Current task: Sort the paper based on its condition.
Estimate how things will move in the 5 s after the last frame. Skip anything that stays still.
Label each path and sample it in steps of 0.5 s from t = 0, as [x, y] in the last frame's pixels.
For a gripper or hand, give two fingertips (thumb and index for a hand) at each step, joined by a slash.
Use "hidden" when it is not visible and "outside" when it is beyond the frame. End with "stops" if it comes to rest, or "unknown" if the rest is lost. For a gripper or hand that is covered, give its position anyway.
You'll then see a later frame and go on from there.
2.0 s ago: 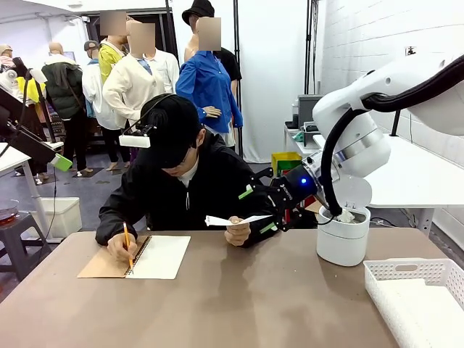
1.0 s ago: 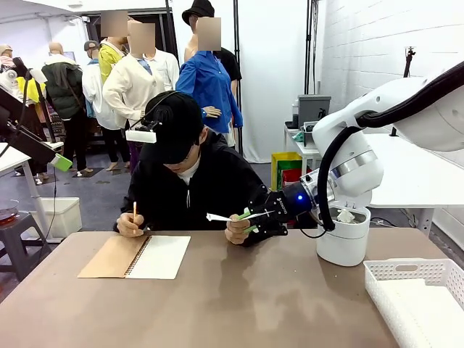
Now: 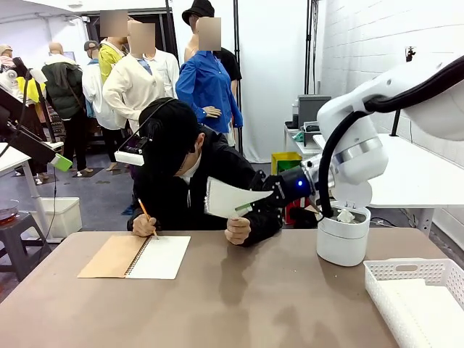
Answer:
white sheet of notebook paper: [233, 198] [256, 183] [293, 166] [326, 159] [351, 172] [373, 192] [394, 212] [415, 236] [435, 263] [434, 269] [431, 273]
orange pencil: [148, 218] [146, 217] [145, 217] [134, 210] [128, 212] [130, 223] [133, 233] [135, 239] [137, 243] stops
hand on the left: [154, 223]/[154, 230] [152, 221]/[152, 229] [151, 221]/[151, 229] [140, 213]/[138, 221] [134, 215]/[132, 222] [137, 226]/[137, 234] [140, 237]/[141, 245] [142, 244]/[142, 251] [143, 247]/[141, 254] stops
hand on the right: [231, 218]/[228, 223] [231, 217]/[227, 223] [231, 218]/[226, 224] [223, 223]/[219, 230] [211, 231]/[207, 239] [198, 239]/[194, 247] [186, 247]/[181, 256] [181, 250]/[176, 260] stops
robot's right gripper: [234, 209]/[234, 209] [248, 177]/[248, 177] [284, 160]/[284, 160] [316, 155]/[316, 155] [325, 155]/[325, 155] [328, 161]/[328, 161] [368, 200]/[368, 200] [413, 231]/[413, 231] [421, 253]/[421, 253] [420, 259]/[420, 259] [416, 265]/[416, 265]

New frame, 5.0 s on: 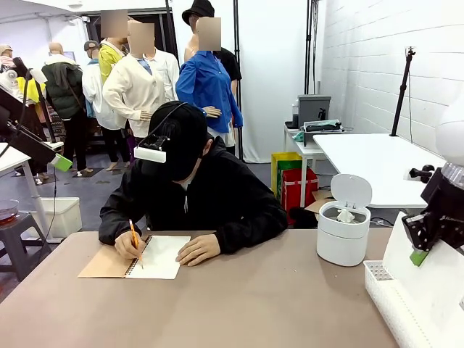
white sheet of notebook paper: [431, 273] [424, 289] [426, 300] [426, 307] [427, 314] [427, 318] stops
robot's right gripper: [416, 265]/[416, 265] [412, 281]/[411, 281] [416, 289]/[414, 289] [438, 284]/[415, 281] [463, 267]/[420, 266] [460, 248]/[421, 251] [461, 248]/[421, 251] [444, 244]/[407, 249] [400, 231]/[370, 238] [341, 197]/[315, 199] [284, 162]/[260, 164]

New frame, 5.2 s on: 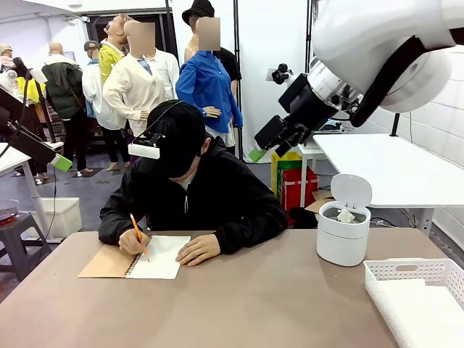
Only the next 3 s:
robot's right gripper: [276, 155]/[252, 158] [274, 152]/[250, 156] [264, 146]/[240, 150] [238, 135]/[218, 146] [234, 142]/[215, 156] stops

